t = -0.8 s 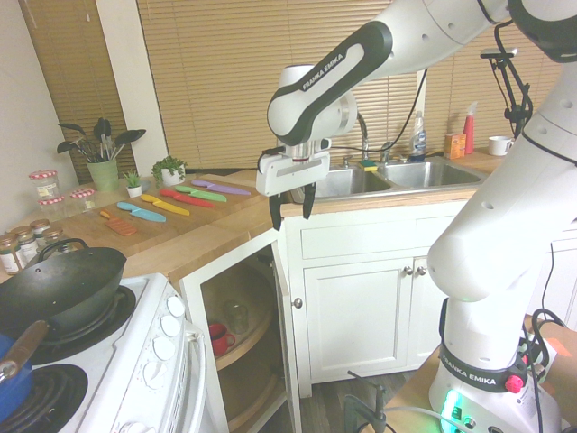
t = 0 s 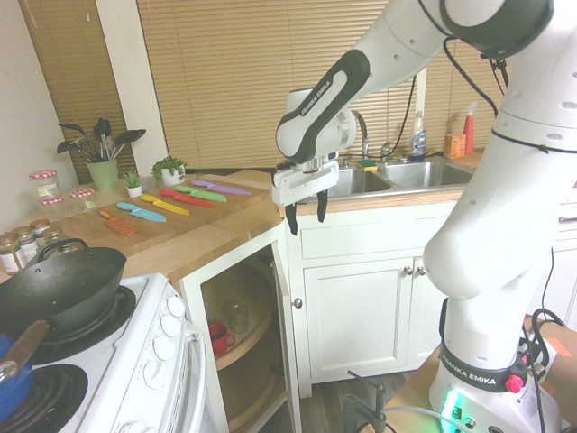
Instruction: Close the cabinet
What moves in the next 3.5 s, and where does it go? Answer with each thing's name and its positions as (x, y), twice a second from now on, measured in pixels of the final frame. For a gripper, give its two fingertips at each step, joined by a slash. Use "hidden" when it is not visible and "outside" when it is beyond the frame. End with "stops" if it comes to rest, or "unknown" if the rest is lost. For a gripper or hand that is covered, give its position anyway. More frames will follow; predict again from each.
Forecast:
robot gripper: (295, 235)/(321, 222) (296, 255)/(322, 244) (297, 270)/(321, 259) (296, 274)/(317, 265) (295, 279)/(313, 270) (297, 281)/(310, 275) (300, 279)/(307, 277) (296, 281)/(300, 279)

